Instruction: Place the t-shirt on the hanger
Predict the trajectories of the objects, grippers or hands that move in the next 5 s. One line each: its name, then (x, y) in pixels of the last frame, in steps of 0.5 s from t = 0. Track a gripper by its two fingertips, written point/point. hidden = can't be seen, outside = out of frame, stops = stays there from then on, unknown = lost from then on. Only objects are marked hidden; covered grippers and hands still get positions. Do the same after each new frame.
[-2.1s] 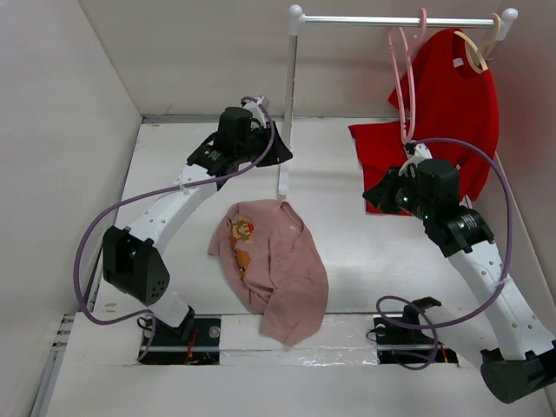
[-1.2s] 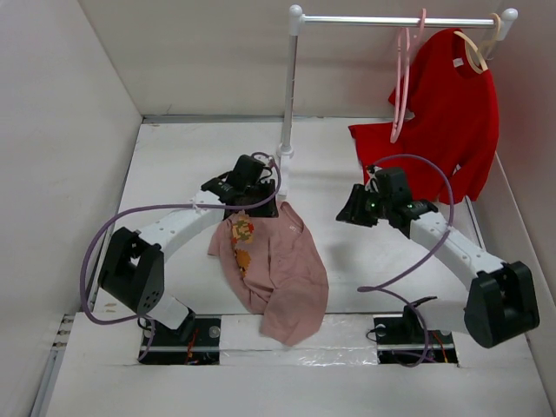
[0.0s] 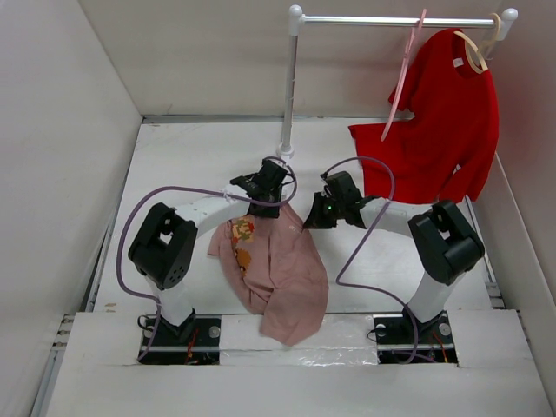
pink t-shirt: (276, 265) (279, 265) (284, 264) (285, 264) (285, 265) (285, 267) (285, 266) (285, 265) (284, 261) (284, 256) (284, 252)
pink plastic hanger: (404, 74) (404, 75) (402, 74) (403, 75) (402, 75) (403, 76) (403, 75) (397, 85) (375, 132) (361, 187) (354, 224)
robot's left gripper: (265, 214)/(274, 215) (278, 207)/(281, 208) (297, 205)/(300, 206) (303, 199)/(305, 199) (305, 198)/(308, 199) (303, 208)/(305, 209) (303, 210)/(306, 211) (302, 205)/(305, 205) (293, 189)/(296, 189) (287, 177)/(290, 177) (287, 172)/(290, 172)
robot's right gripper: (303, 226)/(303, 226) (313, 222)/(313, 222) (330, 230)/(330, 230) (341, 163)/(341, 163) (395, 44)/(417, 54) (408, 71)/(425, 78) (405, 80)/(406, 80) (412, 72)/(412, 72) (386, 125)/(386, 125) (368, 205)/(369, 205) (362, 227)/(362, 227)

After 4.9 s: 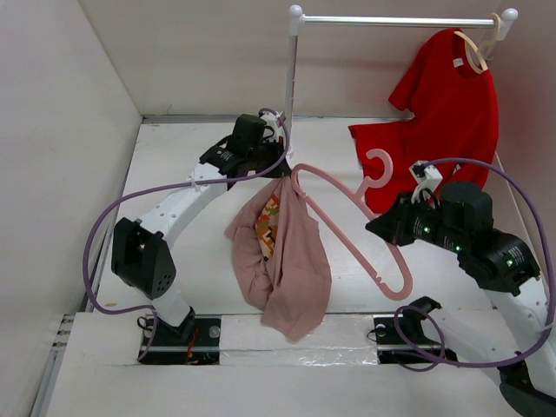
pink t-shirt: (284, 254) (283, 246) (274, 210) (266, 170) (271, 151) (277, 131) (279, 128) (281, 129) stops
pink plastic hanger: (359, 226) (342, 220) (304, 180) (282, 141) (296, 132) (311, 123) (316, 121) (317, 119) (316, 118) stops
robot's left gripper: (288, 172)/(290, 172) (289, 167)/(291, 167) (291, 135)/(293, 136) (281, 121)/(284, 122) (241, 100)/(268, 104) (230, 75)/(256, 70) (268, 78)/(289, 77) (295, 84)/(298, 84) (309, 93)/(311, 94) (294, 99)/(308, 104) (314, 102)/(317, 103)
robot's right gripper: (366, 224)/(366, 224) (345, 229)/(345, 229) (315, 183)/(315, 183) (273, 146)/(273, 146) (290, 136)/(291, 136) (320, 136)/(320, 136) (325, 135)/(326, 135) (327, 132)/(327, 132) (321, 132)/(321, 132) (323, 129)/(324, 129) (323, 127)/(324, 127)

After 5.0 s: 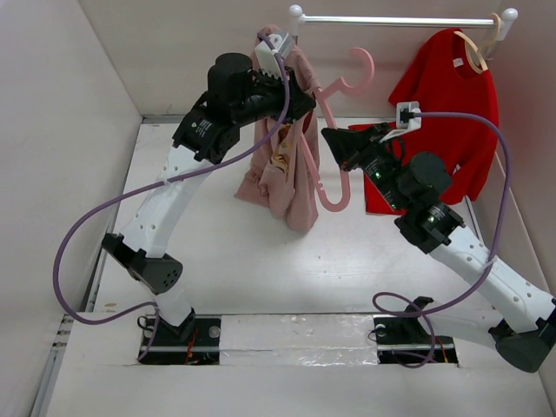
pink t-shirt: (282, 132) (274, 135) (267, 127) (276, 120) (282, 128) (278, 124) (275, 115) (278, 120) (281, 122) stops
pink plastic hanger: (314, 116) (292, 113) (288, 104) (297, 99) (297, 100) (290, 99) (287, 97) (285, 96) (287, 98) stops
robot's left gripper: (314, 102)/(317, 103) (318, 117)/(320, 118) (302, 112)/(319, 120) (287, 72)/(300, 72) (291, 69)/(314, 61) (297, 65)/(312, 58) (301, 65)/(307, 63) (300, 66)/(304, 62) (304, 68)/(308, 64) stops
robot's right gripper: (323, 127)/(324, 127) (305, 122)/(305, 122) (299, 117)/(299, 117) (315, 112)/(315, 112) (310, 120)/(310, 120) (296, 116)/(296, 116) (289, 122)/(292, 121) (316, 132)/(316, 132) (290, 150)/(306, 148) (297, 141)/(297, 141) (284, 131)/(306, 129)

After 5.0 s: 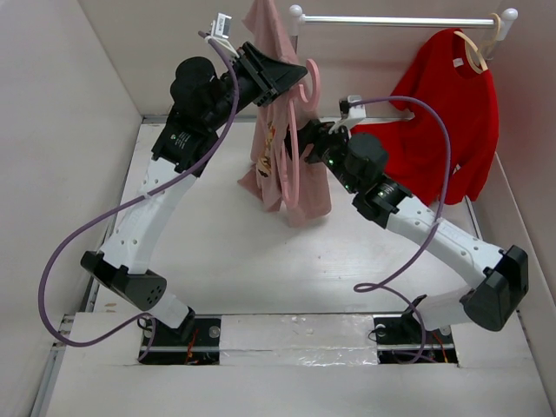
pink t-shirt: (283, 118) (278, 111) (276, 105) (278, 107) (280, 111) (280, 115) (276, 127) (271, 144) (272, 161) (272, 177) (272, 187)
pink plastic hanger: (285, 101) (285, 97) (285, 80) (289, 74) (292, 72) (292, 79) (281, 99) (271, 119) (271, 131) (270, 143) (270, 154)
robot's left gripper: (302, 71)/(305, 68) (301, 73)/(304, 69) (293, 37)/(297, 34) (299, 31)/(302, 27) (299, 32)/(302, 27) (294, 24)/(298, 21) (289, 50)/(293, 48) (279, 107)/(281, 104) (274, 106)/(277, 103) (274, 117)/(277, 114) (280, 139)/(282, 135)
robot's right gripper: (284, 130)/(304, 128) (291, 119)/(291, 119) (307, 139)/(307, 139) (301, 171)/(301, 171) (296, 176)/(296, 176) (302, 182)/(302, 182) (305, 191)/(305, 191) (278, 212)/(278, 212) (284, 211)/(284, 211) (271, 189)/(272, 189) (275, 186)/(290, 181)

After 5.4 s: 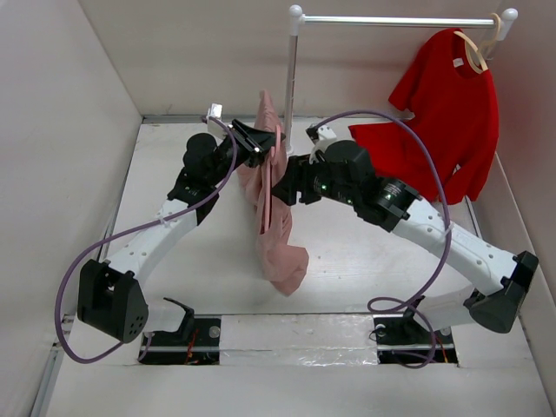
pink t-shirt: (272, 196) (273, 194) (274, 192) (272, 208) (274, 208) (274, 207) (274, 206) (274, 206) (274, 206) (269, 194) (268, 183)
pink plastic hanger: (269, 163) (271, 157) (273, 153) (269, 169) (269, 169) (269, 166) (269, 164) (269, 163) (269, 163) (266, 151) (264, 144)
robot's left gripper: (282, 138)/(284, 134) (285, 138)/(286, 134) (286, 131)/(287, 127) (282, 148)/(283, 144) (284, 143)/(284, 139) (283, 138)/(284, 133) (282, 137)/(283, 133) (282, 137)/(283, 133) (282, 137)/(282, 133) (278, 127)/(279, 123) (272, 120)/(274, 116)
robot's right gripper: (271, 190)/(288, 186) (273, 190)/(273, 190) (283, 156)/(283, 156) (274, 160)/(275, 160) (285, 172)/(304, 171) (290, 212)/(294, 210) (278, 210)/(290, 206) (277, 207)/(280, 206) (269, 207)/(275, 206) (274, 207)/(274, 207) (266, 185)/(266, 185)

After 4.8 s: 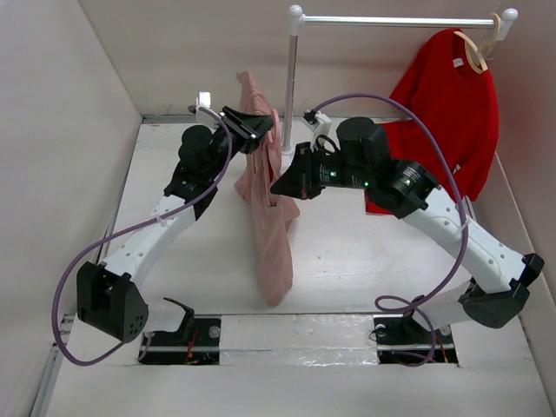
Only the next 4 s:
pink t-shirt: (267, 188) (270, 195) (275, 215) (277, 217) (277, 217) (276, 216) (277, 210) (276, 213) (275, 224)
pink plastic hanger: (264, 144) (264, 158) (264, 181) (271, 178) (270, 176) (271, 174) (275, 166) (275, 169) (273, 182)
robot's left gripper: (273, 119)/(274, 116) (274, 135)/(276, 131) (281, 159)/(282, 154) (286, 156)/(286, 151) (288, 150)/(288, 146) (288, 153)/(288, 148) (288, 147)/(288, 143) (289, 139)/(290, 135) (298, 158)/(299, 154)
robot's right gripper: (270, 190)/(270, 190) (257, 178)/(257, 178) (255, 186)/(272, 181) (273, 193)/(289, 188) (273, 219)/(290, 212) (267, 208)/(276, 206) (272, 207)/(272, 207) (270, 183)/(270, 183) (268, 181)/(268, 181)

